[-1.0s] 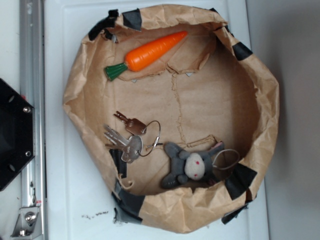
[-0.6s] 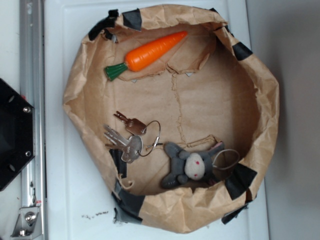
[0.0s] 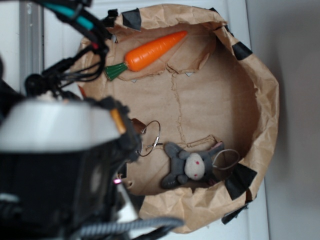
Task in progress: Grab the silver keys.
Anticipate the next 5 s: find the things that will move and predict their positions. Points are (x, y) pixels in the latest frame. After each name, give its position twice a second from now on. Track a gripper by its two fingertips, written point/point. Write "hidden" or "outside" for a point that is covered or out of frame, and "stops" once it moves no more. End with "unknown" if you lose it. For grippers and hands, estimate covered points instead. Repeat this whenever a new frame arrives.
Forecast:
gray plush bunny: (191, 166) (191, 166) (191, 166) (191, 166) (191, 166) (194, 168) (197, 173) (197, 172) (194, 172) stops
robot's right gripper: (85, 121)/(114, 189) (111, 112)/(158, 154) (122, 96)/(167, 128) (122, 96)/(166, 128) (122, 96)/(166, 128) (127, 106)/(164, 133) (142, 122)/(176, 152) (137, 120)/(169, 150) (135, 121)/(155, 141) (139, 127)/(147, 135) (147, 118)/(157, 125)

